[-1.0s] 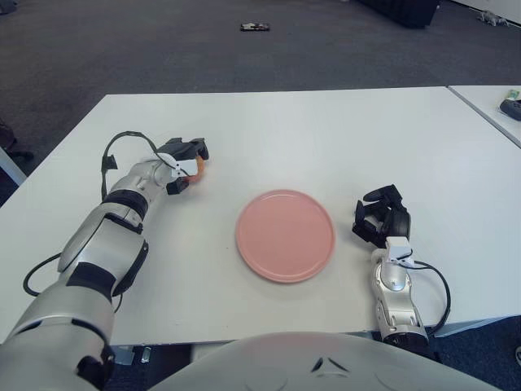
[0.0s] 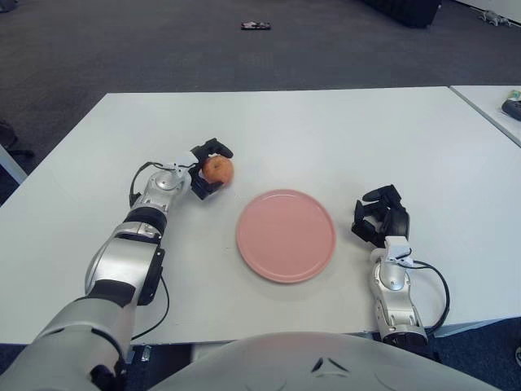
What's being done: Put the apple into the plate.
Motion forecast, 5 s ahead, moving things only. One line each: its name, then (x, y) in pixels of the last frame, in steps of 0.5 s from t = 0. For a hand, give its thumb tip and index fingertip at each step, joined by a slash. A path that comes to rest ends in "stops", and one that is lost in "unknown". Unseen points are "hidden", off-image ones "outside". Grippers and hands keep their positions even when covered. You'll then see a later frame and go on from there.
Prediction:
red-yellow apple: (217, 170) (227, 163) (247, 164) (262, 186) (269, 203) (273, 218) (277, 232) (281, 230) (288, 224) (297, 215) (304, 209)
left robot hand: (222, 183)/(232, 156) (231, 176)/(242, 147) (248, 180)/(263, 148) (260, 206)/(283, 173) (264, 222)/(292, 195) (263, 235)/(296, 216) (263, 247)/(301, 236) (271, 245)/(306, 230) (281, 245)/(314, 222) (293, 244)/(323, 205) (293, 237)/(318, 171)

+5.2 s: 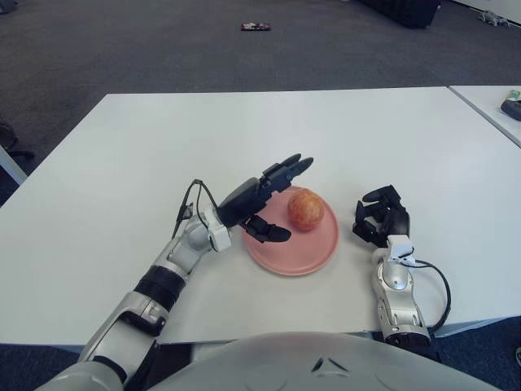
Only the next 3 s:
red-yellow apple: (305, 209) (289, 217) (279, 223) (268, 229) (271, 224) (282, 220) (285, 219)
left robot hand: (291, 235)/(313, 160) (273, 173)/(265, 100) (197, 134)/(178, 113) (191, 145)/(179, 133) (210, 163)/(215, 150) (223, 176)/(226, 170) (223, 186)/(226, 181)

